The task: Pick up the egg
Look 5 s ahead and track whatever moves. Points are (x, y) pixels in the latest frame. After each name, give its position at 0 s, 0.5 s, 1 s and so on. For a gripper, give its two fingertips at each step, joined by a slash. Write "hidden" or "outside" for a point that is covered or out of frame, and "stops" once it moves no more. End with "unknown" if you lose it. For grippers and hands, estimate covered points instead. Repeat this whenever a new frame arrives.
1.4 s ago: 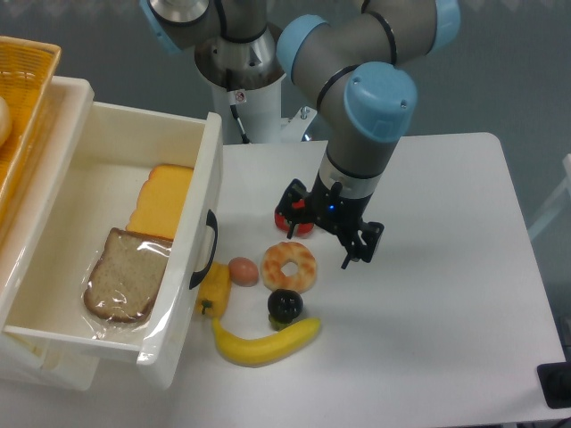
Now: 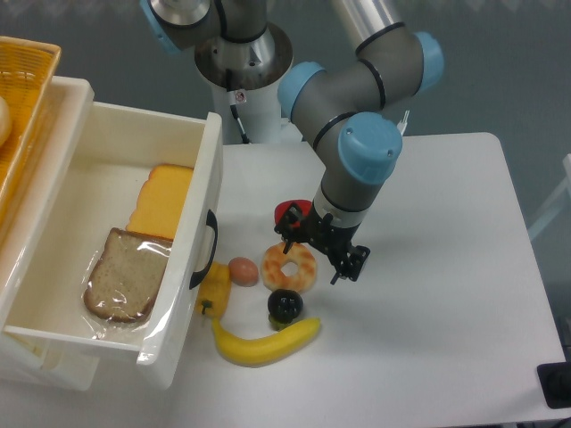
gripper: (333, 280)/(290, 251) (322, 283)/(284, 251) (304, 294)/(281, 252) (281, 299)/(277, 254) (266, 286)/(265, 242) (250, 286)/(252, 241) (248, 286)/(249, 243) (244, 287)/(246, 245) (244, 285)/(245, 248) (246, 280)/(245, 260) (248, 275)/(247, 269)

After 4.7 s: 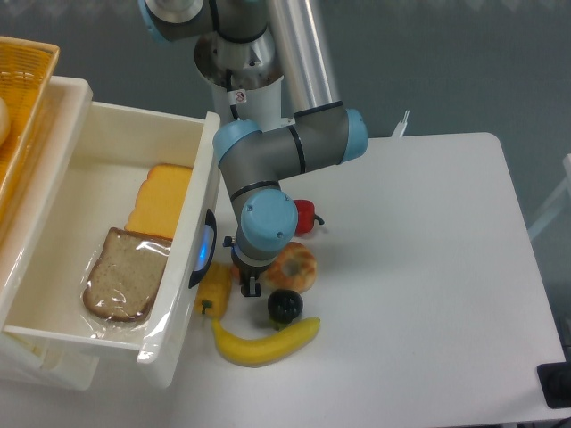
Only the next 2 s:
brown egg: (246, 272) (252, 275) (272, 275) (293, 269) (305, 265)
gripper: (246, 276)/(246, 265) (253, 278)/(253, 272) (272, 280)/(271, 273) (297, 277)/(293, 268) (312, 271)/(307, 261)

